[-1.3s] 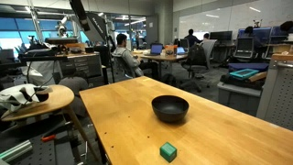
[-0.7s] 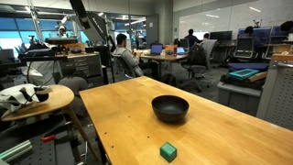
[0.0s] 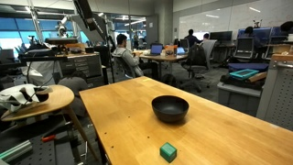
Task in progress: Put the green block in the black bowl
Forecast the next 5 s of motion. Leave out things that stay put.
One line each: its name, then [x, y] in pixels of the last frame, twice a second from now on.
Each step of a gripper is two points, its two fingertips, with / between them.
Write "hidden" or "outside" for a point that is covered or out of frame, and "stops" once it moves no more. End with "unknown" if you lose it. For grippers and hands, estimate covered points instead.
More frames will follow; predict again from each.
gripper: [93, 30]/[89, 28] [106, 28]/[101, 28] [120, 35]/[116, 34] [130, 50]/[122, 48] [146, 69]/[135, 64] [155, 93]/[142, 85] [159, 116]/[145, 104] [164, 130]/[147, 116] [164, 134]/[146, 121] [168, 142]/[149, 127] [178, 156]/[158, 138]

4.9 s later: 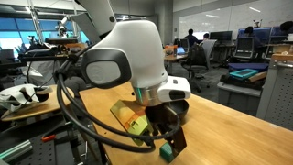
green block: [168, 152] [168, 152] [170, 153] [172, 154] [180, 140] [182, 105] [173, 89] [167, 99] [173, 106] [176, 110] [176, 110]
gripper: [175, 153]/[156, 136] [184, 161]/[164, 142] [181, 163]/[170, 152] [185, 159]/[173, 150] [190, 146]/[177, 140] [193, 108]/[181, 105] [180, 91]/[171, 90] [173, 100]/[165, 98] [179, 106]/[171, 103] [189, 103]/[174, 96] [193, 90]/[178, 84]

